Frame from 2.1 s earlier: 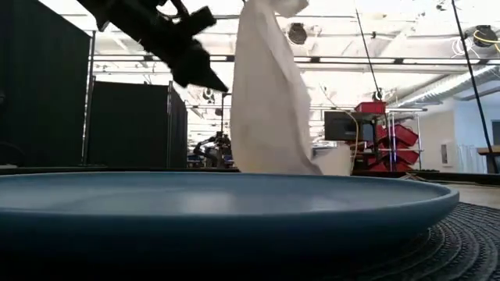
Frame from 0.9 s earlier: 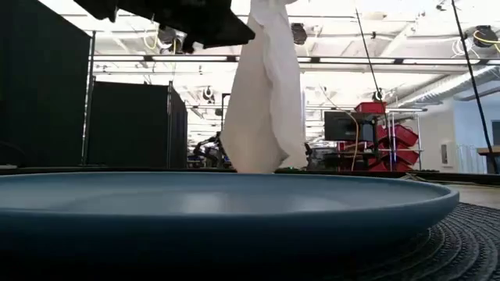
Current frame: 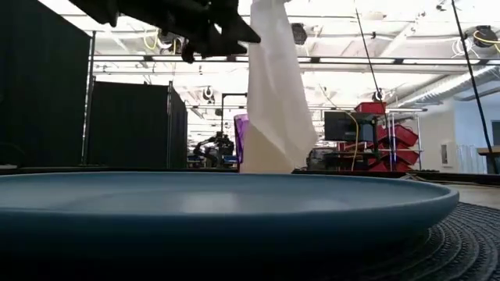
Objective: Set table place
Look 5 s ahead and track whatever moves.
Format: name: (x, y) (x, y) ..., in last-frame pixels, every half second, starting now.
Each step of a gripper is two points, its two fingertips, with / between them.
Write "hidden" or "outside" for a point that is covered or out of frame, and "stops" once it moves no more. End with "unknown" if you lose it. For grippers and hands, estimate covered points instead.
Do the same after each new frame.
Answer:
white cloth napkin: (277, 98) (272, 97) (267, 96) (262, 95) (260, 92) (245, 82) (220, 70) (209, 67) (223, 67) (316, 79) (298, 90)
left gripper: (246, 52)/(260, 40) (245, 65)/(260, 55) (244, 79)/(260, 71) (246, 90)/(259, 84) (243, 67)/(245, 64) (226, 32)/(228, 29) outside outside outside outside outside

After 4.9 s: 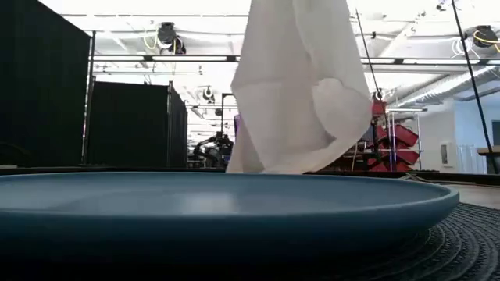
white cloth napkin: (301, 89) (299, 89) (300, 88) (299, 85) (295, 80) (263, 75) (183, 68) (143, 69) (186, 89) (204, 96) (217, 110)
left gripper: outside outside outside (292, 24)/(314, 19) outside outside outside outside outside (130, 11)/(134, 9) (159, 37)/(162, 35)

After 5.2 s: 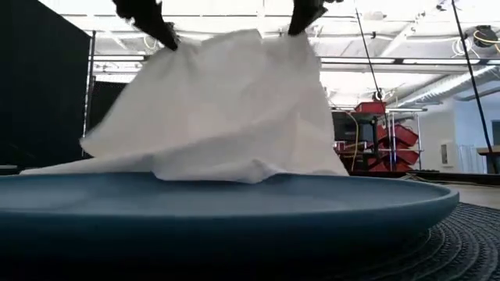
white cloth napkin: (223, 117) (225, 126) (234, 125) (244, 125) (253, 130) (262, 136) (254, 143) (241, 151) (238, 153) (237, 153) (224, 147)
left gripper: (173, 50)/(177, 48) (185, 59)/(188, 57) (191, 62)/(194, 60) (199, 68)/(202, 66) (203, 84)/(207, 81) (208, 99)/(211, 97) (208, 102)/(211, 100) (207, 102)/(210, 100) (202, 103)/(205, 101) (198, 104)/(202, 102) (203, 96)/(206, 94)
right gripper: (289, 34)/(293, 35) (283, 61)/(287, 62) (287, 55)/(291, 57) (287, 59)/(291, 61) (297, 66)/(301, 68) (307, 74)/(311, 75) (303, 90)/(308, 94) (295, 108)/(303, 115) (309, 135)/(316, 141) (330, 160)/(336, 164) (342, 170)/(346, 174)

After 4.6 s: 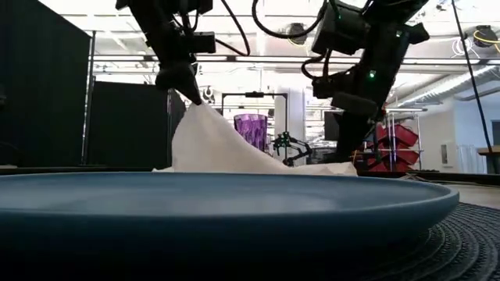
white cloth napkin: (236, 153) (221, 146) (223, 145) (224, 145) (231, 148) (250, 147) (261, 146) (257, 148) (250, 150) stops
left gripper: (198, 105)/(202, 102) (204, 94)/(207, 91) (205, 94)/(209, 91) (205, 94)/(209, 92) (199, 98)/(202, 96) stops
right gripper: (334, 164)/(341, 168) (344, 171)/(347, 176) (337, 172)/(341, 175) (341, 174)/(345, 176) (366, 173)/(371, 174) (377, 144)/(380, 146) (384, 128)/(386, 130) (386, 130)/(395, 131) (370, 136)/(382, 138) (358, 146)/(364, 152) (375, 155)/(389, 165)

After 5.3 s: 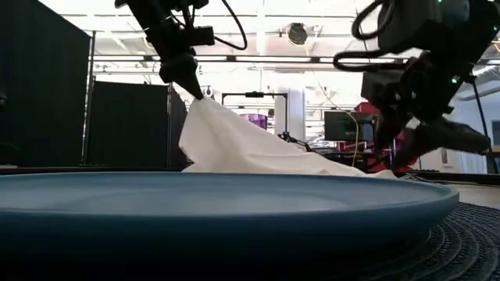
white cloth napkin: (250, 150) (250, 150) (250, 150) (250, 150) (250, 150) (250, 150) (250, 150) (255, 151) (261, 152) (263, 148) (265, 144)
left gripper: (200, 99)/(203, 97) (200, 99)/(203, 97) (200, 99)/(203, 97) (200, 99)/(203, 97) (201, 99)/(204, 97) (201, 99)/(204, 97) (201, 99)/(204, 97) (198, 102)/(201, 100) (193, 105)/(196, 103) (188, 96)/(191, 94) (183, 87)/(187, 85)
right gripper: (376, 155)/(392, 169) (374, 157)/(388, 171) (372, 160)/(384, 173) (370, 163)/(380, 176) (374, 167)/(384, 178) (371, 169)/(379, 178) (368, 172)/(374, 178) (376, 173)/(380, 176) (390, 172)/(393, 173) (400, 175)/(404, 176) (411, 178)/(415, 180)

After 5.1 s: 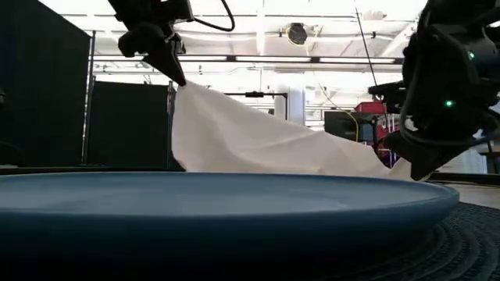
white cloth napkin: (266, 144) (276, 152) (287, 161) (297, 168) stops
left gripper: (182, 86)/(186, 84) (193, 83)/(197, 81) (205, 80)/(208, 78) (215, 81)/(217, 78) (214, 103)/(216, 100) (211, 124)/(213, 121) (210, 125)/(212, 121) (217, 118)/(219, 114) stops
right gripper: (412, 179)/(416, 180) (392, 177)/(396, 179) (371, 175)/(375, 177) (349, 172)/(355, 174) (325, 162)/(339, 165) (303, 154)/(325, 156) (269, 120)/(286, 125) (261, 119)/(268, 127) (284, 148)/(297, 164) (290, 158)/(305, 171) (287, 165)/(300, 176)

